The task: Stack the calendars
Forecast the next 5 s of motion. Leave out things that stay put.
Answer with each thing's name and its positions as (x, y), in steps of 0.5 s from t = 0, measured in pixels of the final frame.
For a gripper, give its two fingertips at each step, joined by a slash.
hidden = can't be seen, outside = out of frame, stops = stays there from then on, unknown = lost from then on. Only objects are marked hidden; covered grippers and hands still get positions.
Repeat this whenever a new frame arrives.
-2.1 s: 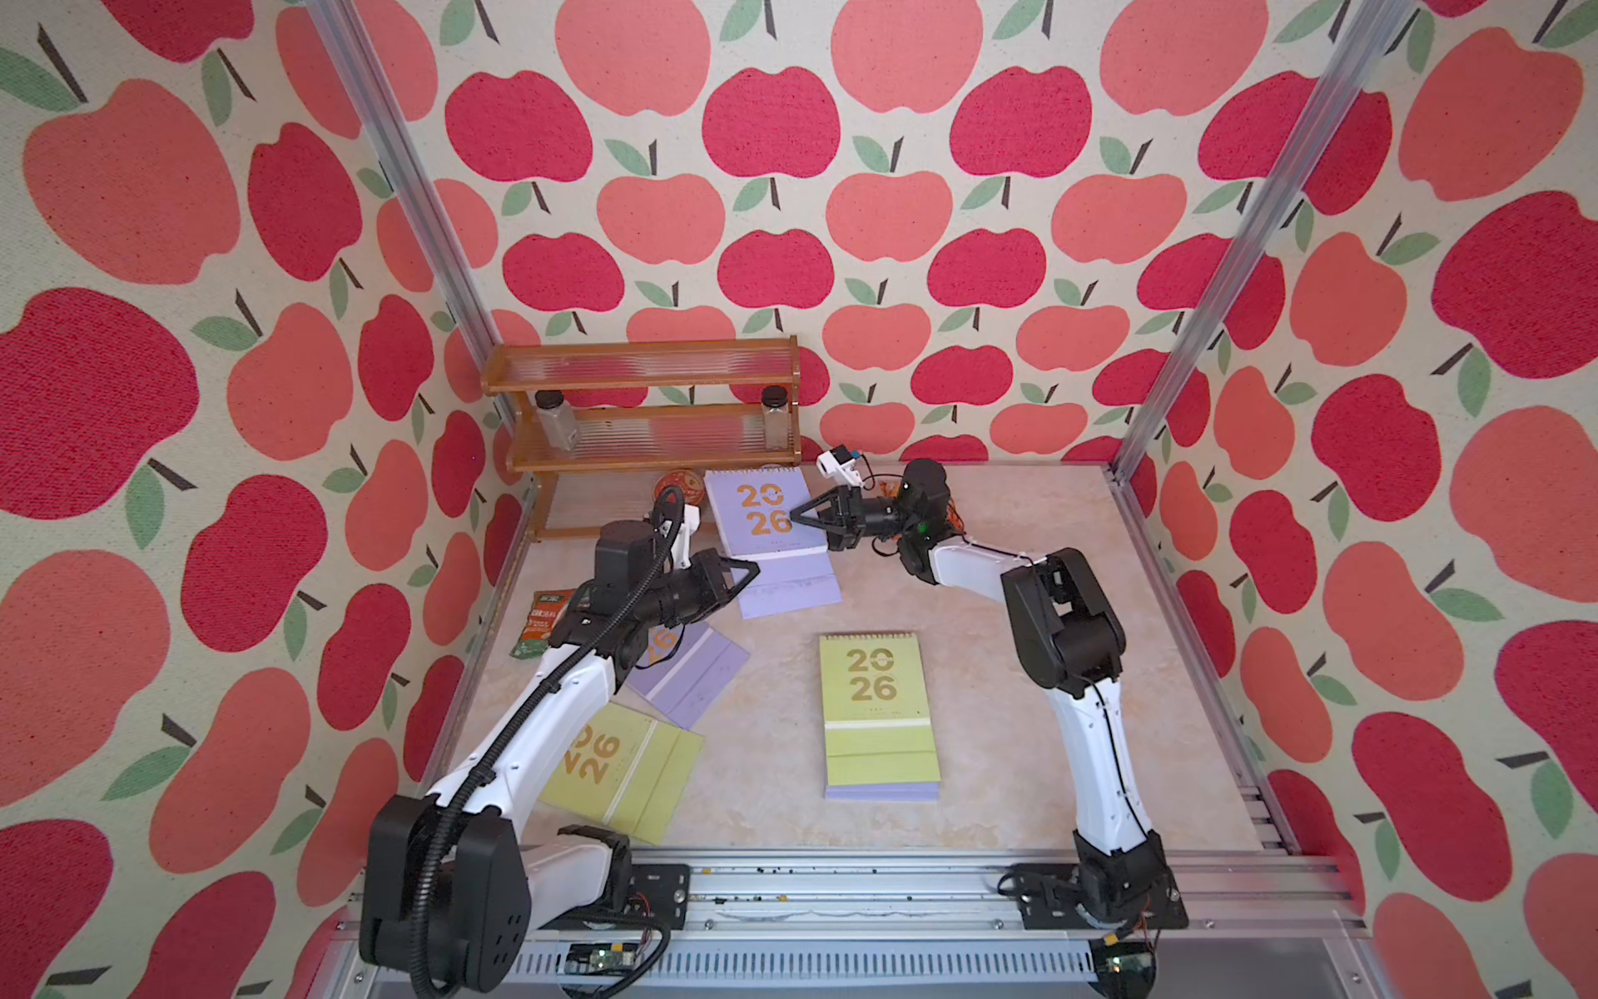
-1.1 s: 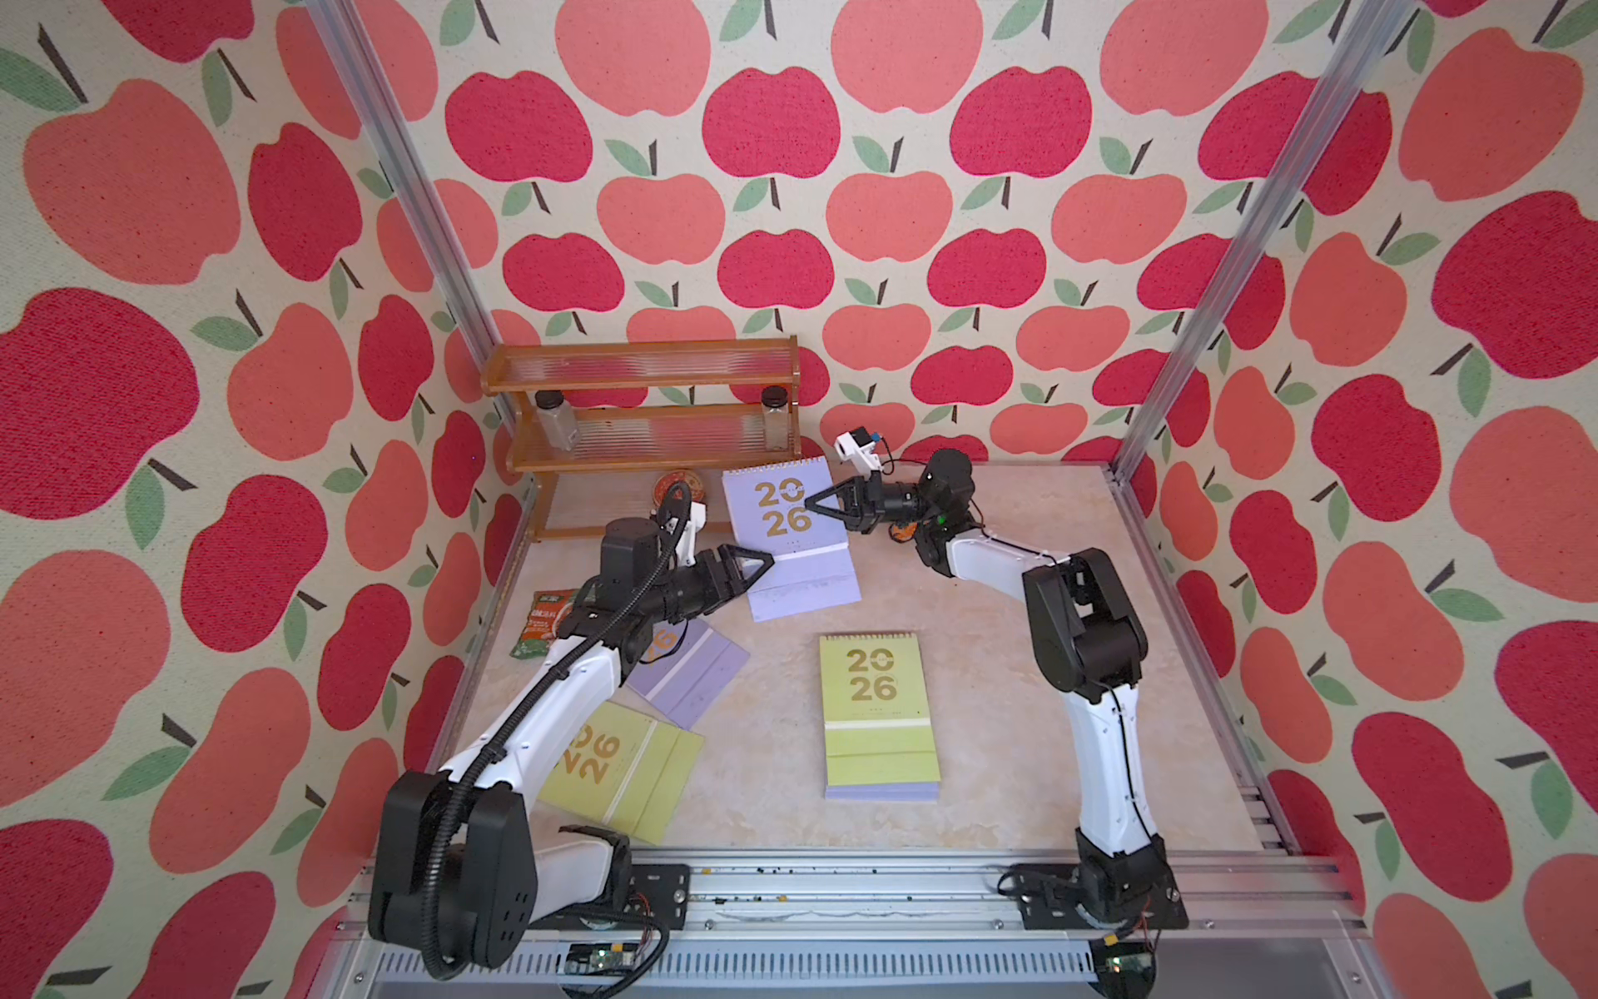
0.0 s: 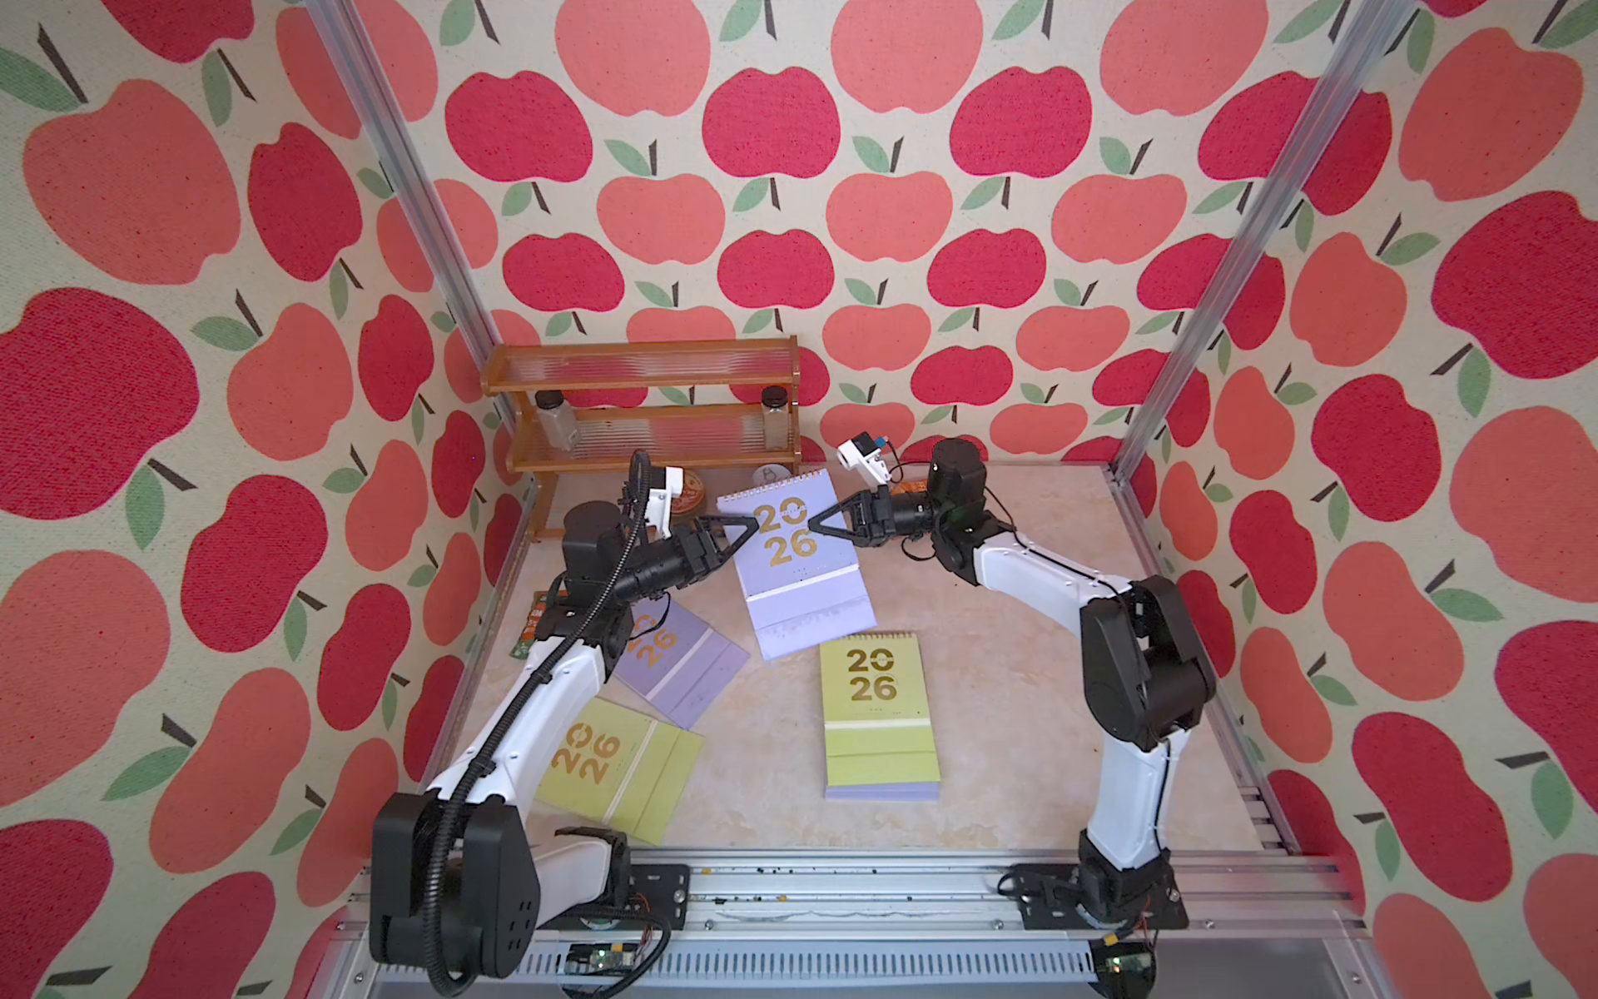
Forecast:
purple 2026 calendar: (796, 562) (801, 560) (814, 559) (832, 560) (839, 577) (871, 617) (884, 692) (879, 697) (879, 704) stops
robot's left gripper: (742, 535)/(754, 525) (751, 531)/(753, 530) (771, 511)/(773, 510) (794, 519)/(795, 517) (795, 521)/(804, 514) (767, 525)/(780, 511) (756, 532)/(769, 517) (756, 535)/(769, 520) (757, 536)/(770, 521) (756, 537)/(771, 523) (690, 555)/(729, 526)
robot's right gripper: (810, 525)/(809, 527) (810, 529)/(809, 531) (848, 548)/(846, 552) (864, 550)/(863, 551) (871, 567)/(870, 568) (901, 606)/(902, 608) (909, 677)/(911, 680) (901, 681)/(903, 683) (902, 688)/(906, 691) (902, 689)/(918, 700) (922, 624)/(958, 623)

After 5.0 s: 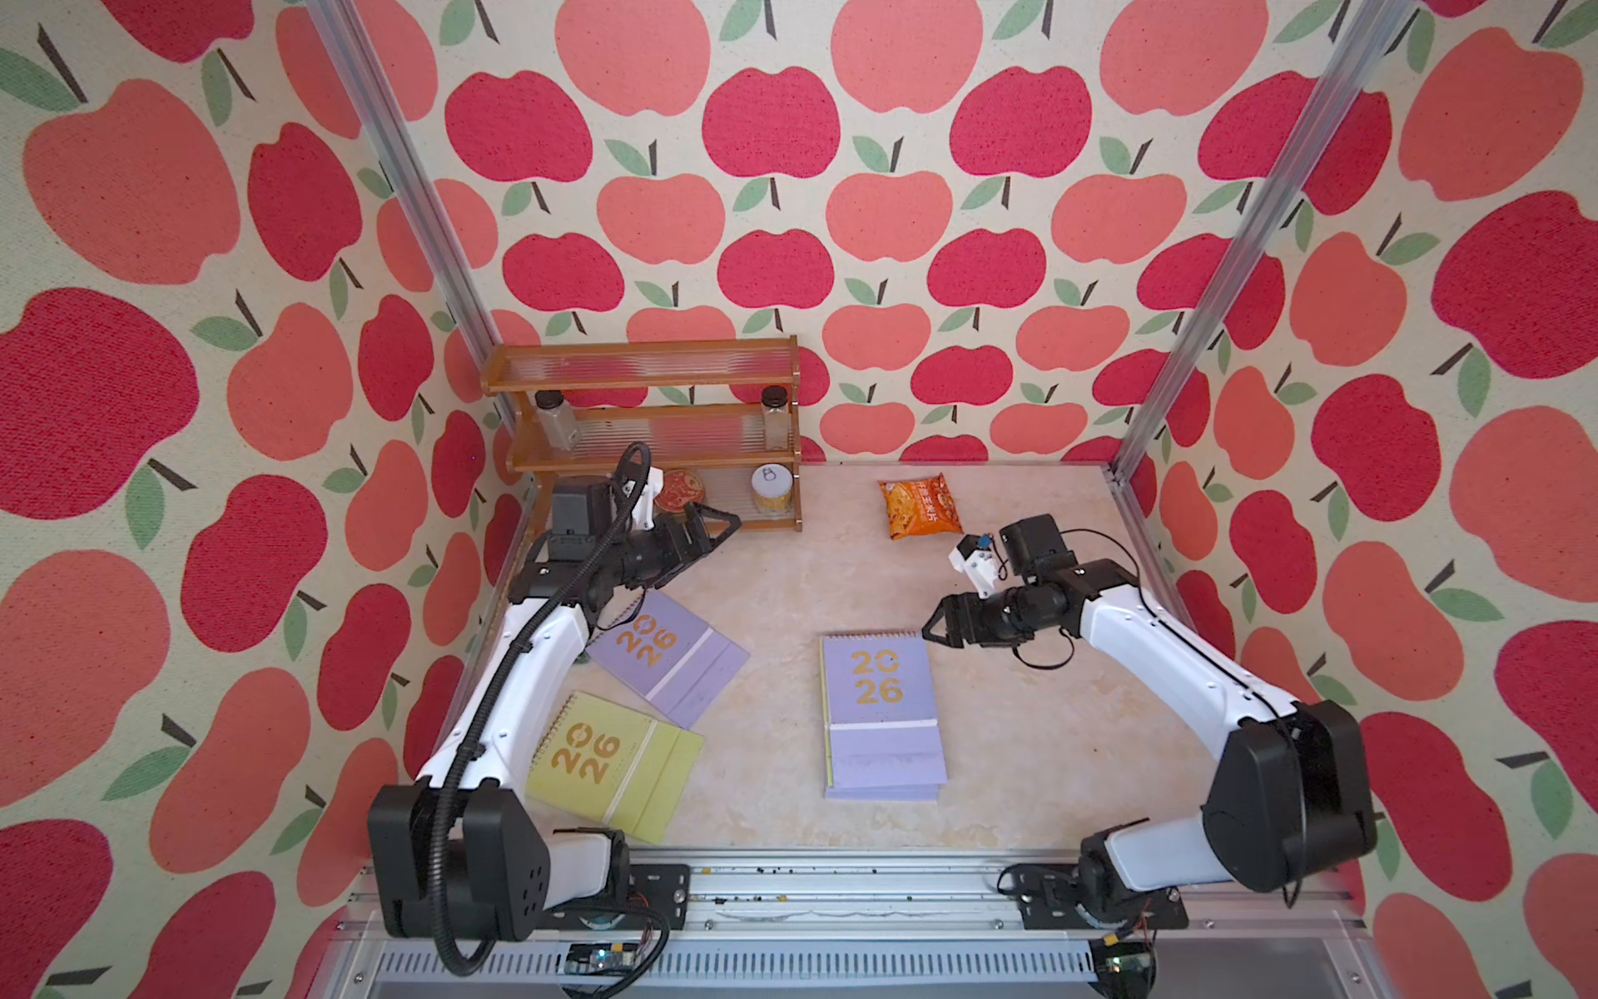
purple 2026 calendar: (672, 659) (672, 659) (672, 659) (672, 659) (679, 652) (701, 634) (713, 620) (721, 607) (720, 608) (727, 612) (745, 609)
robot's left gripper: (699, 550)/(736, 523) (624, 648)/(663, 600) (626, 689)/(660, 637) (624, 693)/(660, 643) (625, 676)/(661, 630) (652, 647)/(689, 608) (667, 634)/(703, 597) (678, 628)/(713, 592) (678, 628)/(713, 591) (679, 628)/(714, 592) (667, 638)/(699, 598)
robot's right gripper: (924, 634)/(960, 634) (802, 585)/(833, 575) (722, 591)/(748, 582) (714, 600)/(738, 593) (710, 610)/(733, 604) (712, 611)/(735, 606) (733, 597)/(751, 597) (735, 573)/(747, 573) (739, 577)/(746, 577) (750, 587)/(753, 587) (777, 578)/(780, 579)

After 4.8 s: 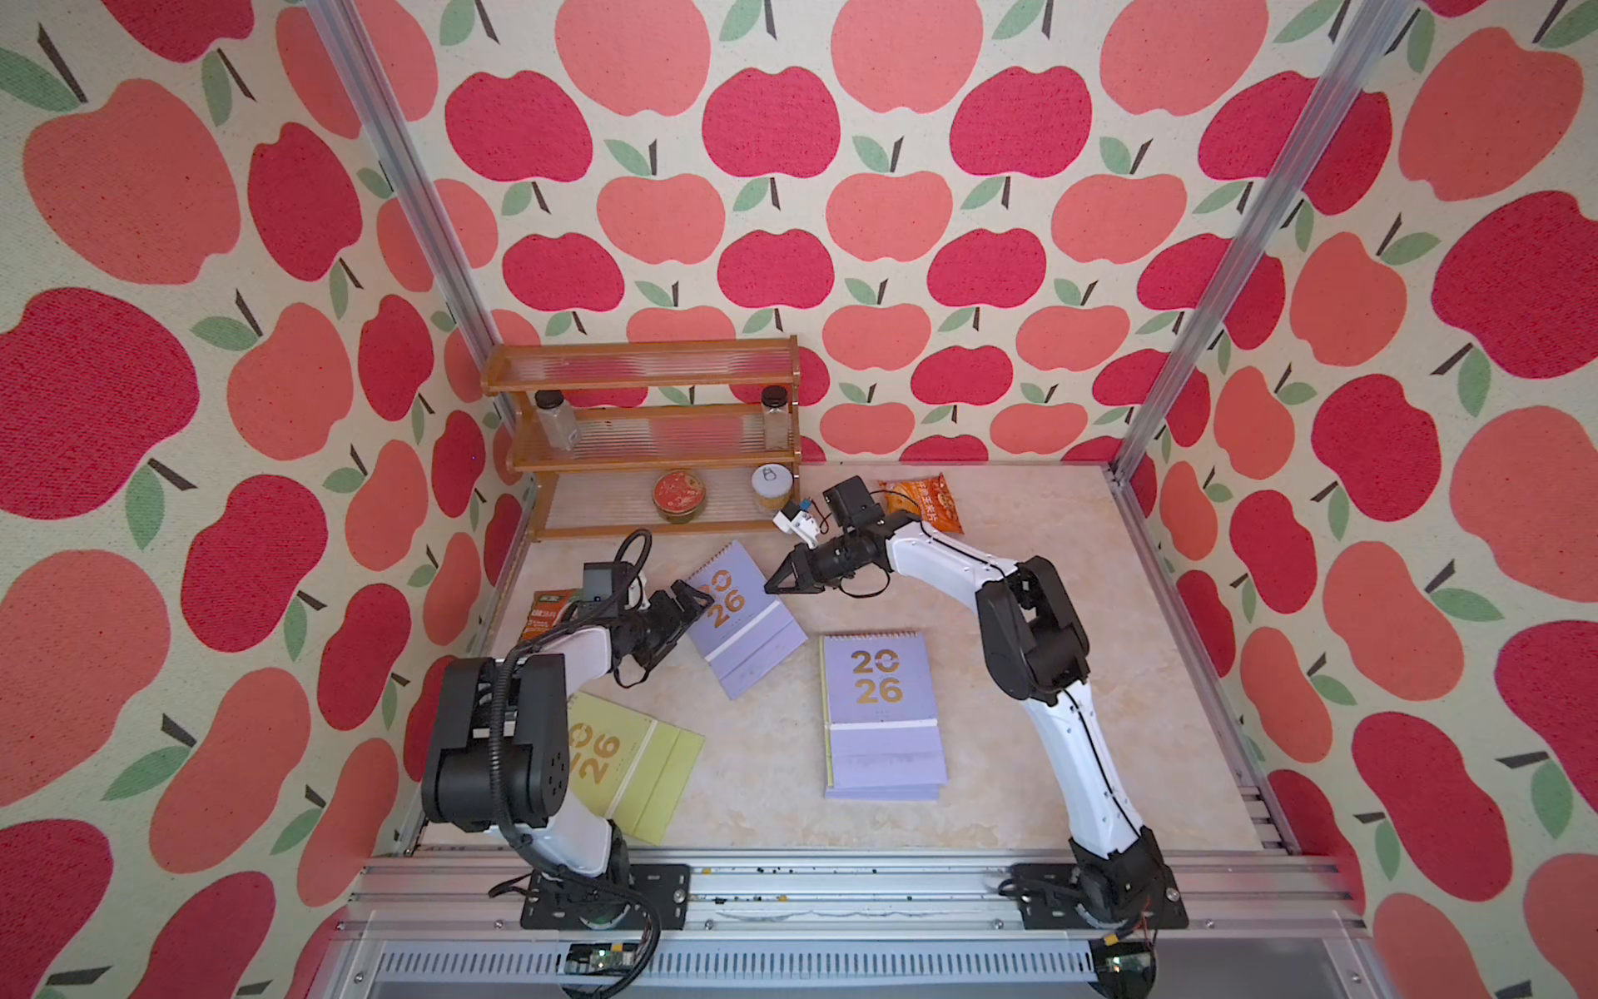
purple 2026 calendar: (739, 617) (753, 595) (746, 580) (739, 578) (734, 579) (733, 581) (757, 575) (794, 564) (811, 564) (814, 562) (844, 617)
robot's left gripper: (675, 640)/(709, 602) (668, 630)/(694, 591) (676, 622)/(698, 583) (679, 606)/(696, 568) (684, 583)/(690, 560) (687, 566)/(687, 563) (700, 543)/(701, 541) (756, 530)/(757, 528) (775, 532)/(776, 530) (780, 530)/(781, 528) (762, 546)/(776, 527)
robot's right gripper: (767, 588)/(771, 589) (783, 564)/(786, 566) (783, 551)/(785, 554) (777, 542)/(778, 545) (772, 552)/(772, 555) (773, 557)/(774, 560) (802, 550)/(810, 559) (834, 562)/(840, 566) (838, 559)/(843, 561) (842, 554)/(843, 554) (877, 559)/(879, 560)

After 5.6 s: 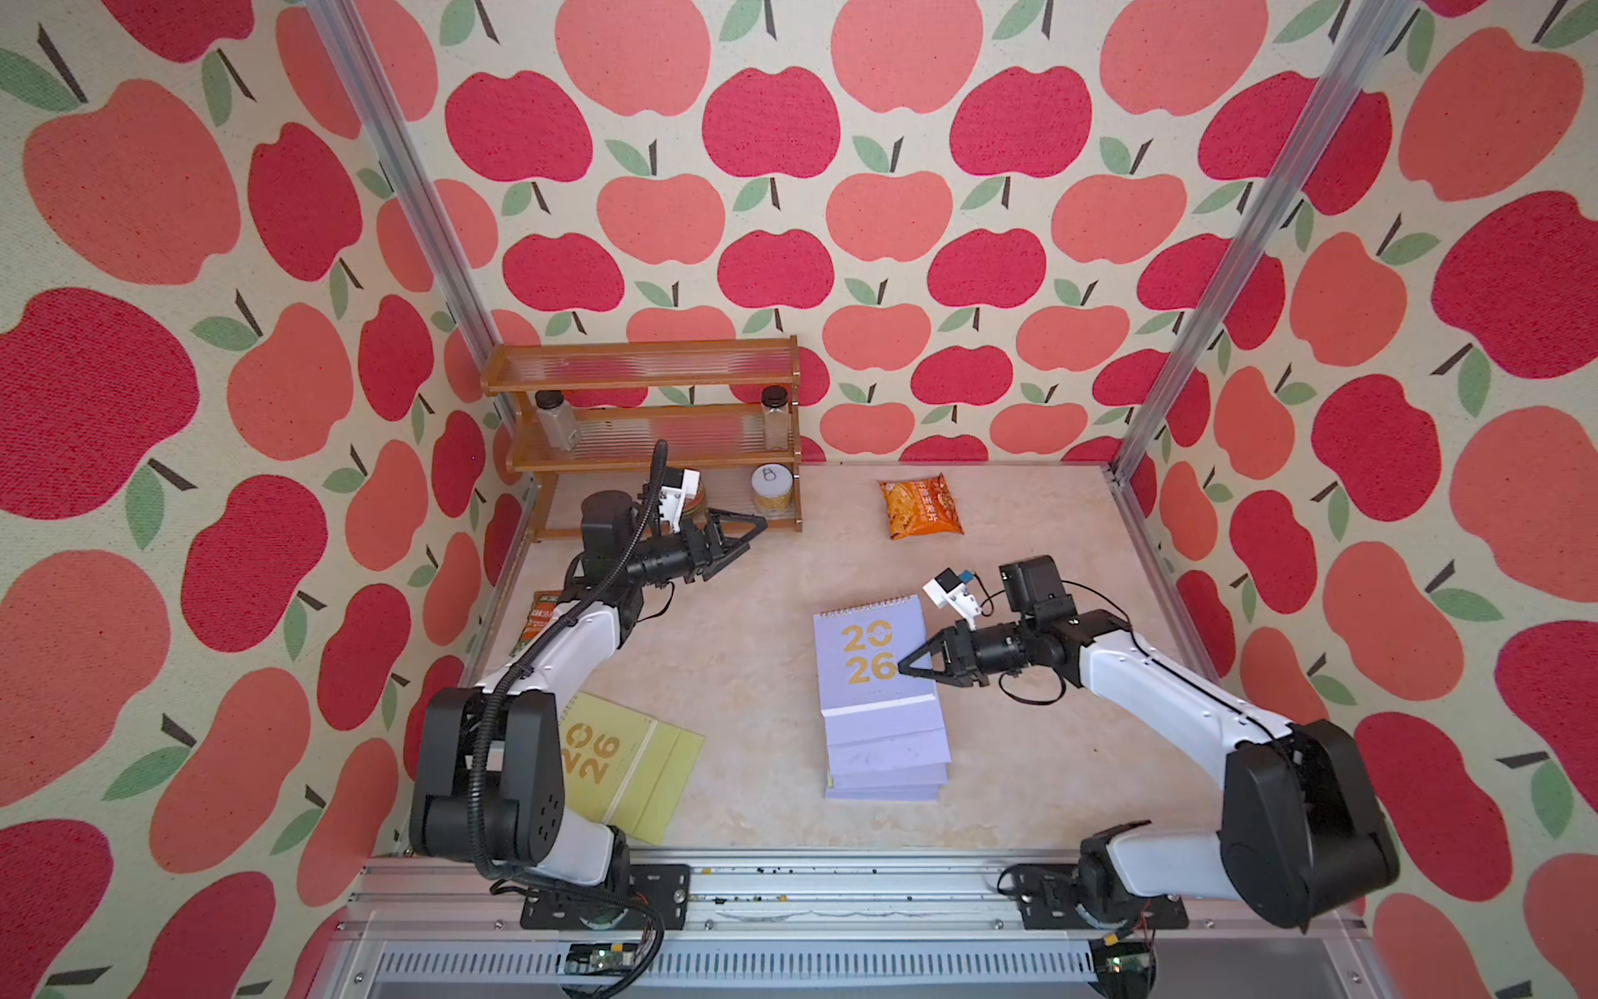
yellow-green 2026 calendar: (614, 764) (614, 764) (614, 764) (614, 764) (614, 764) (614, 764) (614, 764) (614, 766) (617, 762) (627, 747) (645, 722)
robot's left gripper: (747, 544)/(763, 525) (747, 545)/(763, 526) (747, 546)/(763, 527) (747, 547)/(763, 527) (712, 557)/(747, 530) (627, 654)/(680, 611) (607, 719)/(660, 669) (619, 741)/(664, 688) (631, 731)/(672, 679) (641, 712)/(681, 661) (659, 687)/(700, 641)
robot's right gripper: (901, 667)/(903, 669) (899, 680)/(901, 682) (898, 684)/(902, 687) (898, 686)/(915, 695) (926, 675)/(969, 679) (858, 607)/(900, 590) (731, 672)/(762, 648) (713, 703)/(740, 689) (705, 715)/(731, 704) (709, 731)/(736, 722) (712, 729)/(739, 720)

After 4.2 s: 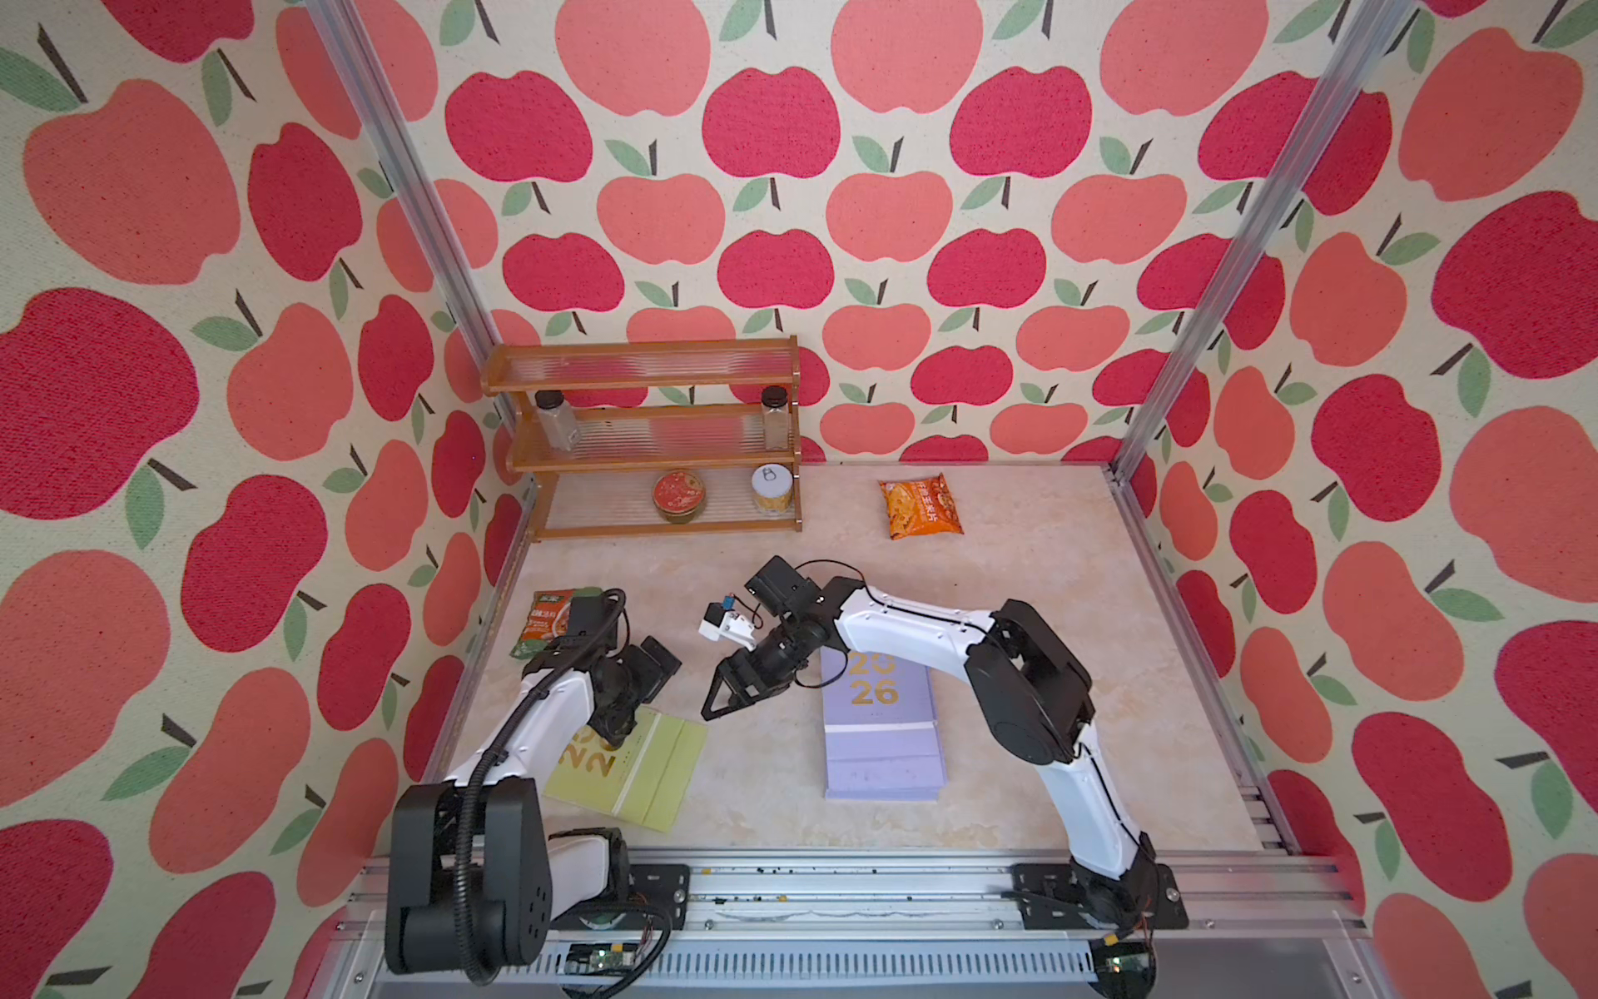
yellow-green 2026 calendar: (619, 759) (634, 737) (659, 704) (678, 682) (682, 677) (682, 677) (682, 677) (686, 673) (691, 666) (696, 654) (691, 644)
robot's left gripper: (636, 722)/(676, 670) (644, 705)/(684, 655) (673, 673)/(713, 629) (687, 643)/(731, 604) (629, 673)/(667, 618) (628, 752)/(652, 687) (636, 746)/(654, 683) (642, 722)/(658, 662) (645, 703)/(663, 644) (652, 681)/(675, 627) (653, 661)/(671, 619)
robot's right gripper: (705, 716)/(731, 706) (711, 738)/(738, 729) (720, 717)/(748, 710) (744, 669)/(770, 662) (733, 590)/(756, 575) (702, 621)/(725, 602) (702, 630)/(723, 609) (700, 643)/(720, 623) stops

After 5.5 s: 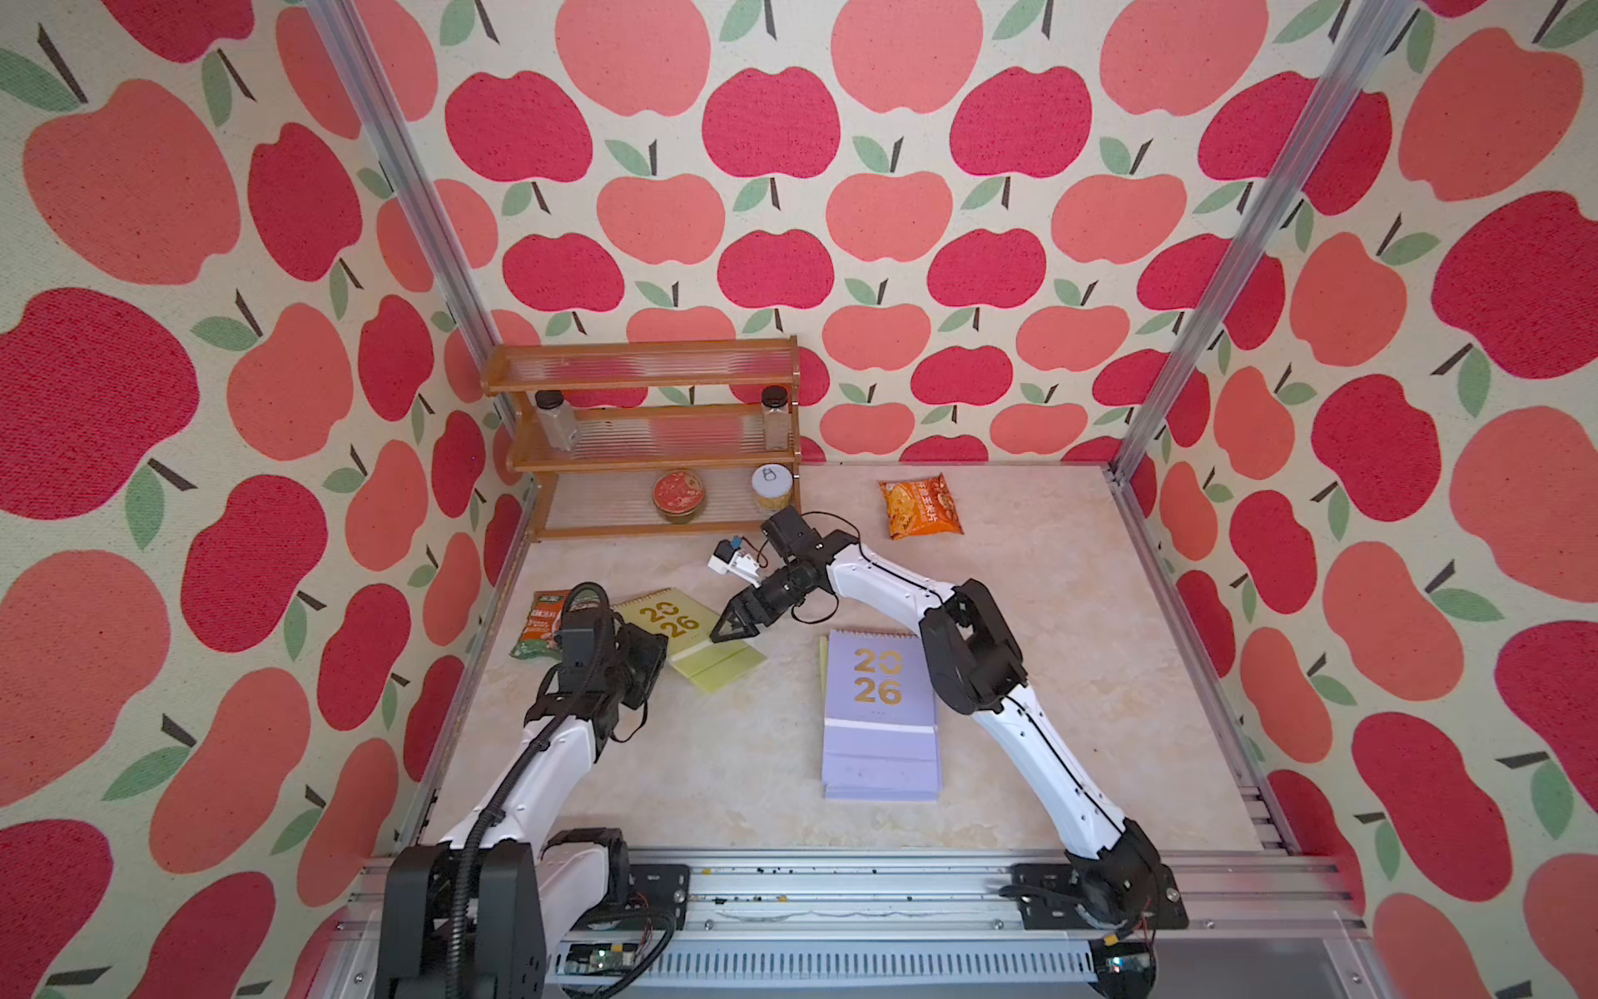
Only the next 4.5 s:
yellow-green 2026 calendar: (687, 637) (680, 598) (735, 540) (781, 546) (827, 553) (841, 556) (846, 557) (864, 580) stops
robot's left gripper: (661, 647)/(663, 643) (650, 605)/(651, 601) (727, 536)/(729, 534) (767, 537)/(768, 535) (793, 546)/(795, 544) (804, 551)/(805, 550) (800, 554)/(811, 544) (776, 538)/(791, 526) (805, 540)/(814, 531) (826, 538)/(827, 537)
robot's right gripper: (713, 638)/(729, 625) (747, 569)/(768, 551) (844, 540)/(868, 539) (861, 541)/(877, 545) (859, 531)/(872, 536) (869, 529)/(871, 530) (874, 530)/(875, 531) (896, 543)/(897, 544) (901, 561)/(901, 562) (900, 558)/(900, 559)

